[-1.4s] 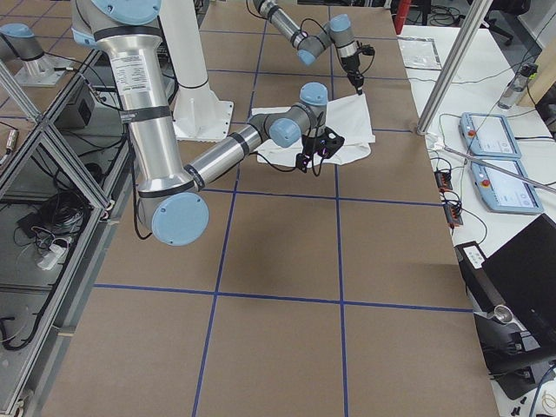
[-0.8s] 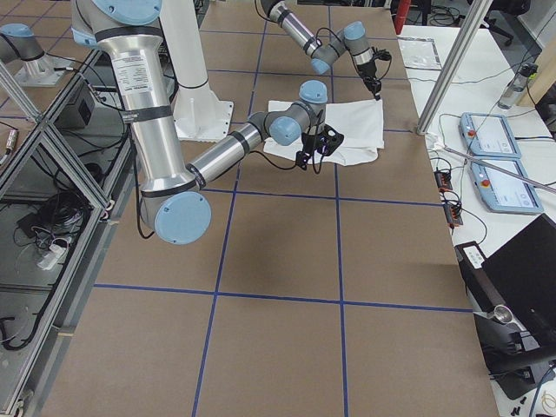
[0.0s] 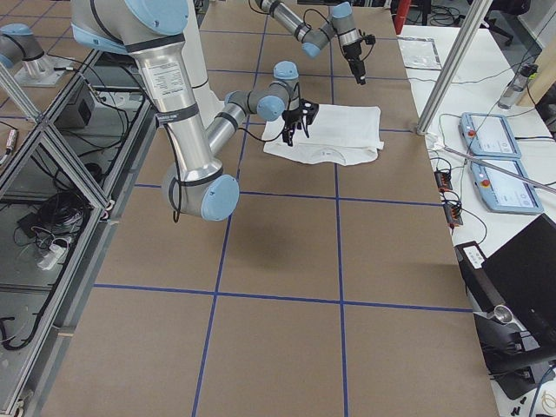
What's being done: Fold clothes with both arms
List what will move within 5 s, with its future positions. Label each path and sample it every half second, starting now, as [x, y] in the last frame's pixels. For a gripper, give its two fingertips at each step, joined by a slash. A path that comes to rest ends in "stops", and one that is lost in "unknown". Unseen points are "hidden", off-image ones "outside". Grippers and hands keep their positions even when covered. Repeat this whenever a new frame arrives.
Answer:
robot's left gripper: [359, 84]/[363, 85] [350, 72]/[353, 73] [348, 71]/[351, 71] [347, 71]/[351, 72] [347, 71]/[351, 72] [347, 70]/[351, 70] stops
robot's right gripper: [298, 130]/[291, 145] [278, 126]/[276, 139] [274, 127]/[274, 138] [271, 134]/[272, 144] [270, 135]/[272, 145] [272, 141]/[275, 150] [272, 149]/[276, 160] [285, 145]/[289, 155] [323, 143]/[326, 155] [352, 142]/[356, 153] [363, 141]/[366, 153]

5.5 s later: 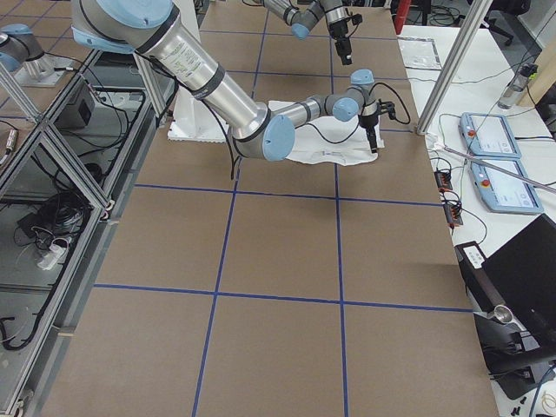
robot's right gripper: [371, 140]/[374, 153] [377, 146]/[381, 159] [388, 157]/[392, 170] [380, 146]/[379, 162] [343, 134]/[332, 150] [301, 130]/[284, 141] [280, 133]/[263, 143] [279, 137]/[262, 147] [281, 141]/[265, 150] [280, 143]/[264, 152] [278, 145]/[264, 152]

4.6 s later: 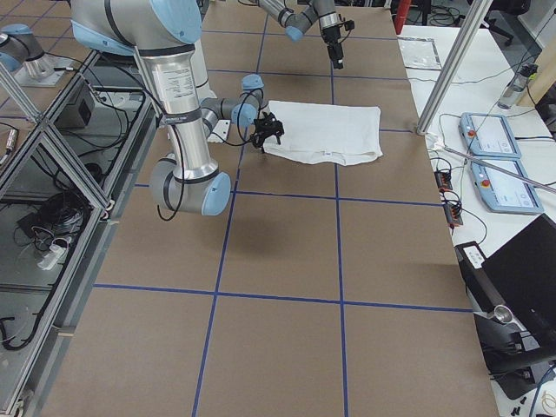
white shirt: [323, 133] [323, 133] [323, 133] [323, 133] [323, 133] [322, 134] [322, 134] [321, 132] [318, 129] [315, 127] [313, 126]
robot's left gripper: [336, 69]/[340, 70] [336, 69]/[340, 70] [335, 69]/[339, 69] [320, 81]/[326, 81] [284, 99]/[290, 100] [272, 101]/[277, 105] [266, 104]/[271, 107] [269, 106]/[270, 107] [258, 100]/[258, 100] [247, 94]/[247, 94] [270, 83]/[270, 83]
robot's right gripper: [279, 144]/[264, 152] [276, 147]/[267, 152] [273, 146]/[271, 147] [272, 145]/[271, 146] [272, 145]/[271, 146] [272, 145]/[271, 145] [272, 145]/[271, 145] [272, 144]/[271, 145] [270, 139]/[269, 140] [260, 130]/[259, 130] [278, 123]/[277, 124]

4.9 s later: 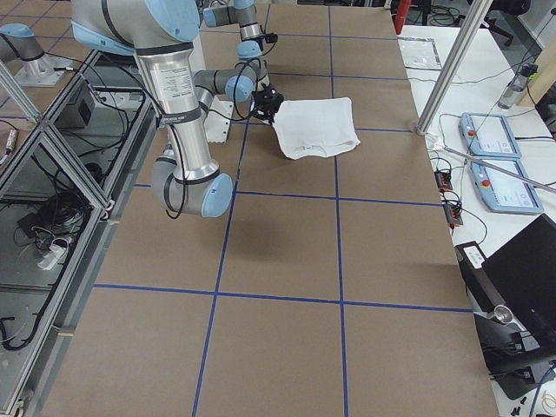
white shirt: [312, 126] [319, 127] [327, 128] [332, 129] stops
robot's left gripper: [263, 85]/[264, 85] [300, 77]/[300, 78] [325, 83]/[326, 83] [348, 86]/[350, 87] [350, 78]/[356, 81] [347, 62]/[346, 67] [344, 37]/[338, 43] [340, 15]/[332, 21] [333, 5]/[326, 12] [330, 0]/[324, 7] outside
robot's right gripper: [273, 123]/[272, 124] [308, 122]/[306, 123] [339, 124]/[338, 125] [360, 133]/[357, 136] [384, 139]/[379, 152] [383, 173]/[381, 191] [365, 209]/[367, 232] [343, 239]/[343, 265] [325, 247]/[325, 275] [317, 249]/[320, 277] [322, 250]/[325, 277]

